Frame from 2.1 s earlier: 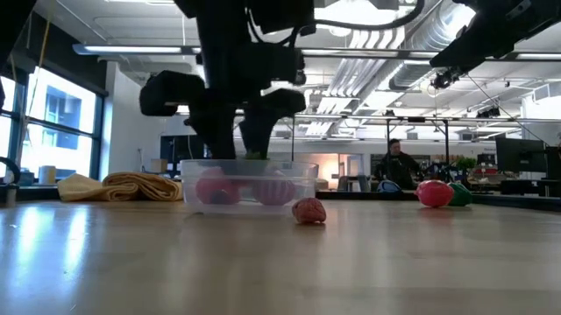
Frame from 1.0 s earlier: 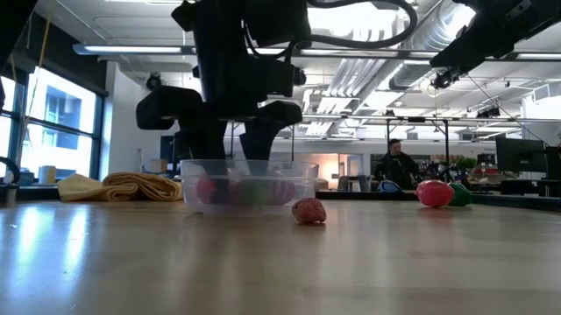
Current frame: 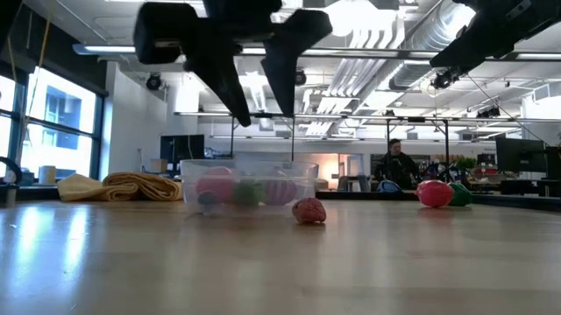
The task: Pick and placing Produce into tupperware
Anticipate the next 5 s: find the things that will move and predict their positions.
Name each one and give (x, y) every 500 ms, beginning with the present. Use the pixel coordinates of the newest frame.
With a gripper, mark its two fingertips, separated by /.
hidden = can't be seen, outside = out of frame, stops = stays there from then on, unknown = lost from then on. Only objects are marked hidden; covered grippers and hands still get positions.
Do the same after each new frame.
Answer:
red toy strawberry: (309, 211) (309, 211) (309, 211) (309, 211) (309, 211) (308, 210) (306, 210) (304, 211) (303, 211) (302, 212) (301, 198)
robot's left gripper: (288, 119)/(252, 128) (332, 120)/(312, 135) (330, 150)/(320, 162) (317, 192)/(308, 206) (302, 196)/(293, 210) (306, 194)/(300, 207) (317, 210)/(305, 225) (311, 213)/(298, 227) (308, 215)/(293, 227) (306, 218)/(299, 225) (311, 205)/(304, 212)

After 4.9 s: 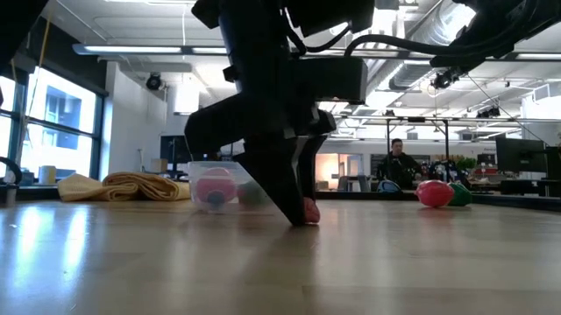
green toy vegetable: (252, 193) (252, 193) (252, 193) (253, 193) (260, 192) (264, 192) stops
red toy strawberry: (304, 211) (289, 147) (273, 122) (258, 158) (246, 192) (245, 197) stops
robot's left gripper: (309, 214)/(302, 221) (305, 153)/(296, 158) (277, 117)/(269, 121) (271, 164)/(263, 166) (255, 189)/(246, 191) (256, 189)/(245, 192) (260, 179)/(243, 184) (263, 92)/(254, 95) (212, 77)/(204, 80) (165, 56)/(154, 55) (163, 59)/(151, 55)

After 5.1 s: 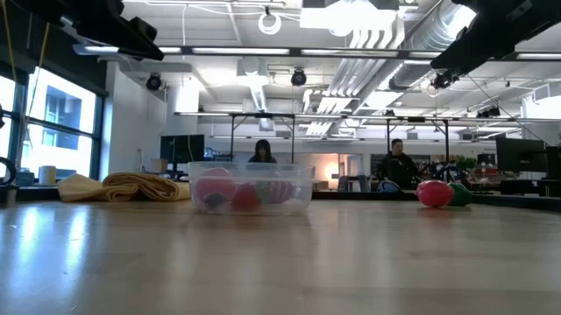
robot's left gripper: (162, 59)/(151, 53) (165, 65)/(156, 62) (158, 71)/(148, 67) (154, 69)/(152, 68) stops
robot's right gripper: (432, 66)/(432, 67) (432, 66)/(432, 67) (432, 66)/(432, 67) (432, 66)/(432, 67) (432, 66)/(432, 67) (432, 66)/(432, 67) (431, 64)/(431, 65) (418, 46)/(418, 47) (407, 24)/(408, 30) (410, 72)/(418, 77) (416, 149)/(425, 150)

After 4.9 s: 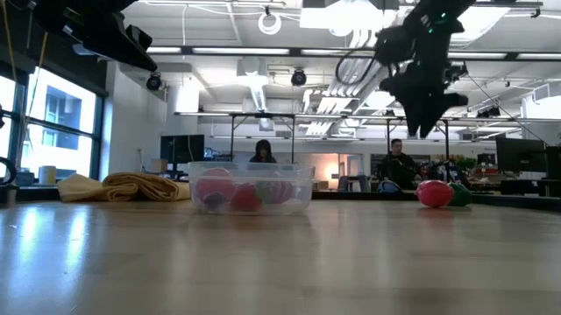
red toy pomegranate: (435, 193) (435, 193) (435, 193) (446, 194) (461, 194) (460, 194) (459, 194) (460, 194) (463, 190) (413, 142) (336, 66)
robot's right gripper: (412, 138)/(421, 140) (426, 169)/(439, 169) (417, 172)/(434, 170) (438, 203)/(457, 199) (443, 211)/(464, 208) (447, 212)/(469, 208) (449, 212)/(472, 208) (451, 212)/(473, 208) (452, 211)/(472, 208) (405, 163)/(422, 168) (309, 36)/(314, 54)

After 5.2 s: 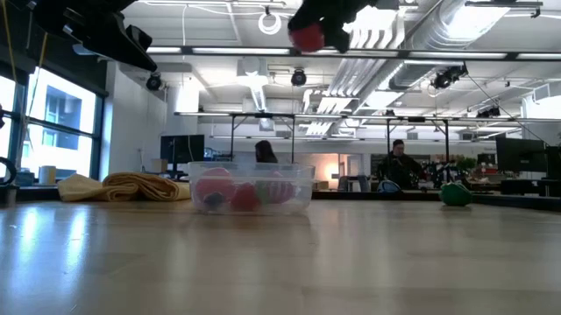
green toy vegetable: (265, 192) (265, 192) (265, 192) (263, 193) (259, 193) (254, 192) stops
red toy pomegranate: (308, 36) (281, 126) (273, 149) (270, 159) (268, 171) (269, 182) stops
robot's right gripper: (289, 33)/(293, 51) (260, 135)/(263, 145) (258, 158)/(259, 163) (257, 180)/(258, 183) (257, 181)/(257, 183) (257, 183)/(259, 182) (257, 183)/(259, 182) (270, 148)/(271, 149) (361, 131)/(366, 127) (432, 138)/(447, 134) (530, 155)/(556, 158)

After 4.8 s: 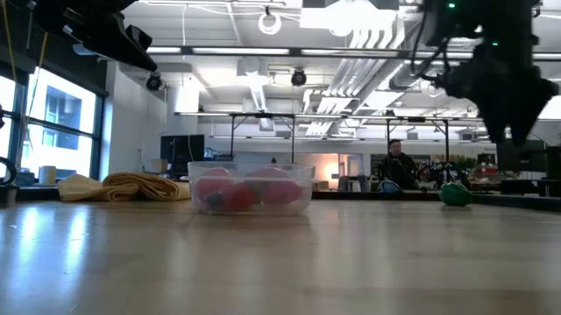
orange toy fruit: hidden hidden hidden hidden hidden hidden (559, 197) (528, 198) (512, 197) (508, 197) (486, 196)
robot's right gripper: (498, 145)/(520, 148) (535, 151)/outside (559, 149)/outside outside outside outside outside (488, 207)/(539, 204) (497, 215)/(547, 208) (513, 210)/outside (496, 209)/(538, 198)

